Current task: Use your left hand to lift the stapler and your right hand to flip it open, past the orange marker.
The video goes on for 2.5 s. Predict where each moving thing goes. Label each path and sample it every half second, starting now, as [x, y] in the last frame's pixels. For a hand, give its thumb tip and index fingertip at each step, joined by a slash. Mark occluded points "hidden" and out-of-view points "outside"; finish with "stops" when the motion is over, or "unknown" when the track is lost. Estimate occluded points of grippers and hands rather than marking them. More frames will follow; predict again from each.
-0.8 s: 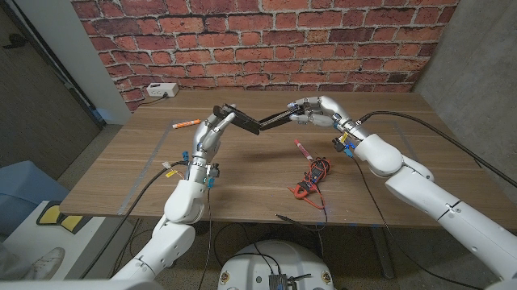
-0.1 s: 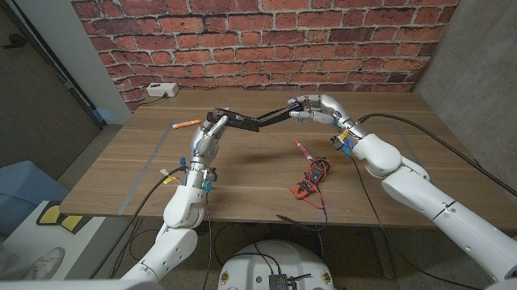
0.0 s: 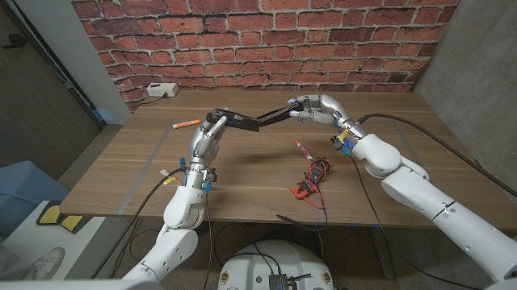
left robot hand: [225, 118]/[226, 109] [218, 118]/[221, 110] [216, 116]/[219, 108] [214, 114]/[217, 104] stops

